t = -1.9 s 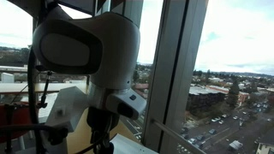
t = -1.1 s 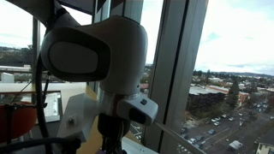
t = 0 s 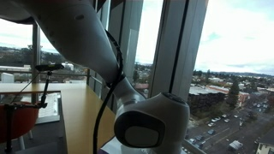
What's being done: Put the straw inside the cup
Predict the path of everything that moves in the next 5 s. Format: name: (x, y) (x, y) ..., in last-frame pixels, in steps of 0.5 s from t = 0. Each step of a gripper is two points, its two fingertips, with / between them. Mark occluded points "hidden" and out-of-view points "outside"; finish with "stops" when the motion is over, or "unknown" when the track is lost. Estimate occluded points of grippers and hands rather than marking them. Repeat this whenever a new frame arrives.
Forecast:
clear plastic straw: hidden hidden hidden hidden hidden hidden hidden hidden (96, 142) (97, 147) (98, 152)
gripper: outside outside outside outside outside outside outside outside (109, 147)/(109, 147) (106, 149)/(106, 149) outside

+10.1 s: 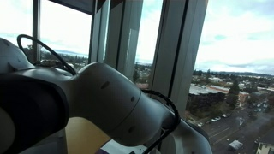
gripper: outside outside outside outside outside outside outside outside/(122, 150) outside outside/(124, 150) outside/(118, 146)

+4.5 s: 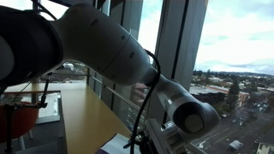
gripper: outside/(124, 150) outside/(118, 146) outside/(99, 148) outside outside outside outside outside (128, 149)/outside (140, 138)/(124, 151) (143, 138)/(126, 150)

